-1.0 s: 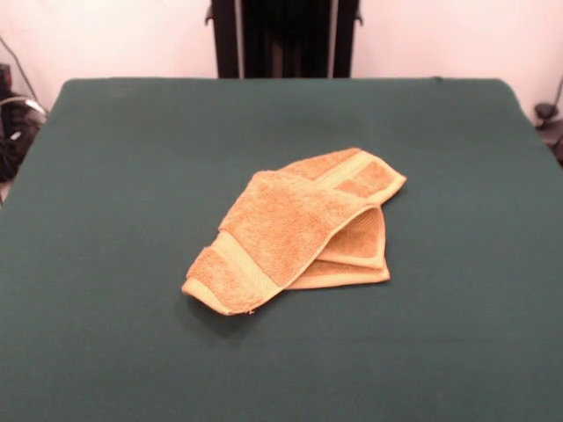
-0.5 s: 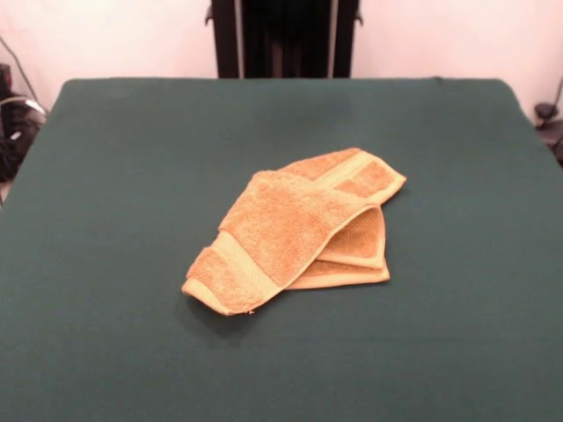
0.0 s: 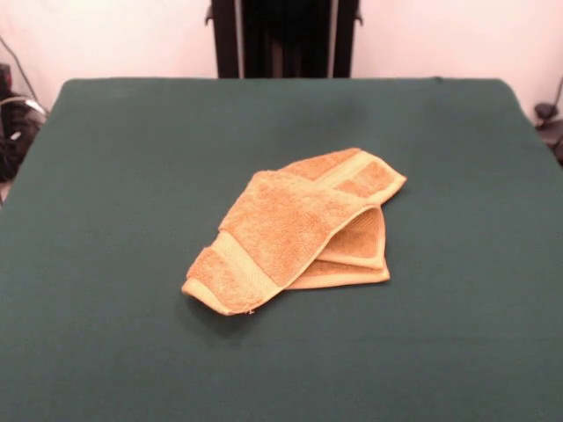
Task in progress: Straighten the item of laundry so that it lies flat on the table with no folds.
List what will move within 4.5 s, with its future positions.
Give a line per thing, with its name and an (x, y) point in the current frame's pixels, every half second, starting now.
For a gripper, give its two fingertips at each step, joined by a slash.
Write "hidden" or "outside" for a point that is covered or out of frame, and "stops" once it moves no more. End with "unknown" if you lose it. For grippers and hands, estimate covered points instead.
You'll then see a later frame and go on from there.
gripper: outside (392, 59)/(392, 59) (375, 91)/(375, 91) (371, 90)/(371, 90) (371, 92)/(371, 92) (372, 93)/(372, 93) (372, 93)/(372, 93) (373, 96)/(373, 96) (374, 99)/(374, 99) (381, 108)/(381, 108)

